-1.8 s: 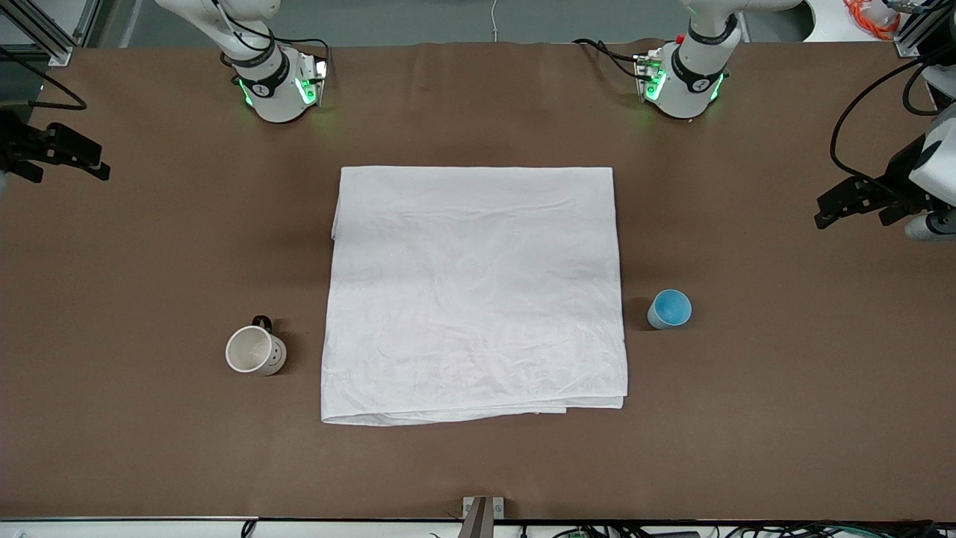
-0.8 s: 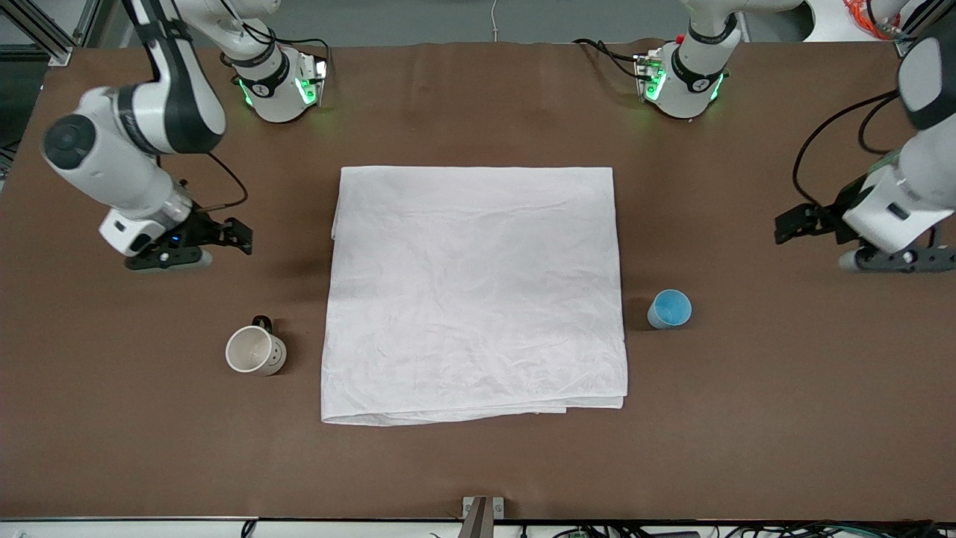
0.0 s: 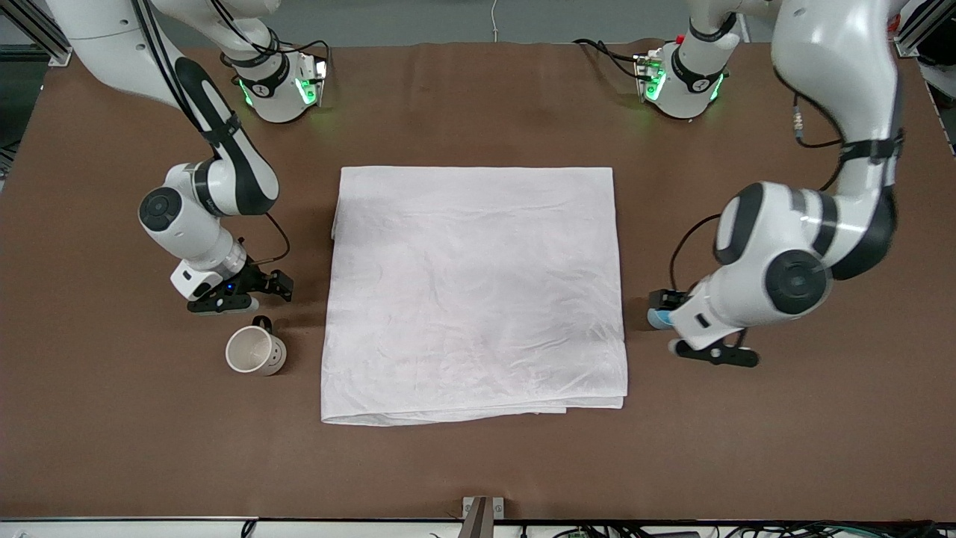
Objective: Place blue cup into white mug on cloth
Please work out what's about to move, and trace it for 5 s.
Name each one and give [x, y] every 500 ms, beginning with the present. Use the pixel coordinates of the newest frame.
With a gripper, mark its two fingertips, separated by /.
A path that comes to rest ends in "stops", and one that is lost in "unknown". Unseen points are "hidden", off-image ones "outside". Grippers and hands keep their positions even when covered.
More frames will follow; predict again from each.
white mug: [255, 348] [255, 348] [255, 348] [256, 348] [257, 348] [264, 345] [350, 311] [441, 278] [466, 275] stops
blue cup: [669, 309] hidden hidden hidden hidden hidden hidden hidden [656, 310] [611, 306] [572, 301]
robot's left gripper: [660, 306]/[707, 312] [619, 312]/[661, 316] [616, 308]/[658, 311] [624, 307]/[665, 309] [626, 299]/[667, 301] [636, 302]/[661, 304] [652, 306]/[654, 306] [652, 310]/[654, 310] [627, 299]/[629, 300] [586, 292]/[588, 293] [555, 291]/[557, 291]
robot's right gripper: [249, 301]/[287, 297] [246, 321]/[285, 319] [242, 328]/[280, 326] [246, 330]/[272, 327] [255, 328]/[264, 327] [252, 327]/[261, 328] [348, 289]/[356, 291] [456, 243]/[464, 244] [463, 251]/[478, 253] [447, 233]/[487, 238] [325, 214]/[374, 224]

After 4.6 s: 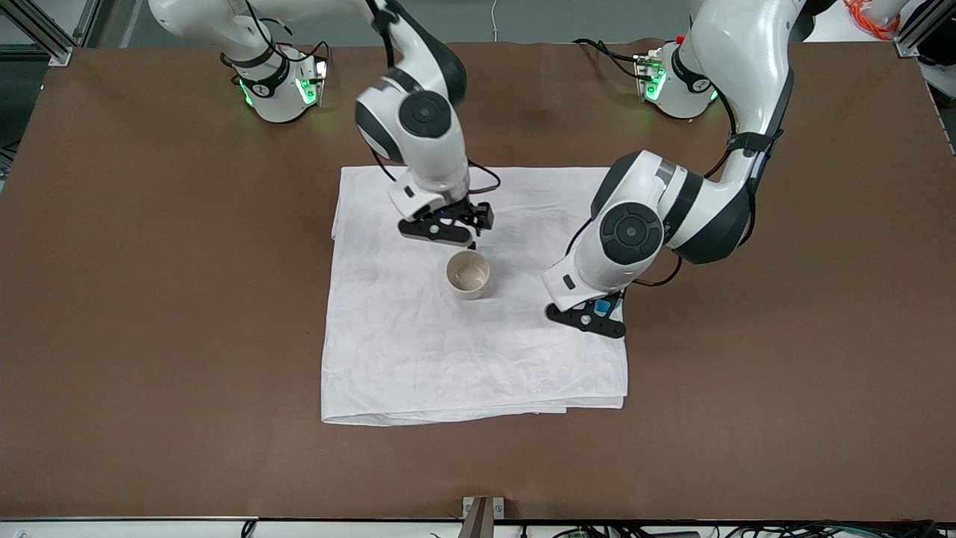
blue cup: [599, 305] [562, 299] [513, 277] [489, 262] [481, 262] [478, 263] [476, 265] [474, 269] stops
robot's left gripper: [578, 291]/[580, 291] [537, 288]/[539, 288] [492, 267]/[493, 268] [464, 241]/[465, 242] [466, 246]/[468, 247] [463, 250]/[465, 250] [461, 251]/[463, 252] [458, 257]/[460, 258] [456, 258]/[466, 265] [478, 264]/[499, 276] [644, 295]/[692, 301]
robot's right gripper: [435, 226]/[478, 232] [256, 209]/[308, 217] [87, 183]/[145, 188] [52, 179]/[112, 183] [44, 181]/[107, 183] [37, 187]/[100, 190] [36, 187]/[100, 189] [40, 187]/[103, 189] [42, 183]/[106, 184] [44, 181]/[108, 179] [59, 180]/[122, 179]

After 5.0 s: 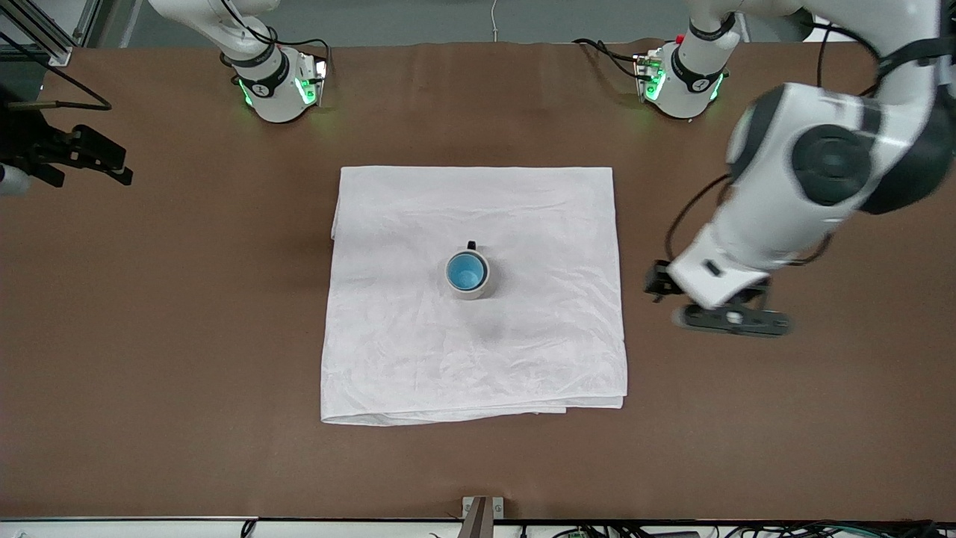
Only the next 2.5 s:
robot's left gripper: [657, 298]/[708, 303] [796, 301]/[856, 296] [861, 259]/[926, 255] [842, 241]/[903, 237] [829, 232]/[889, 230] [829, 232]/[888, 230]

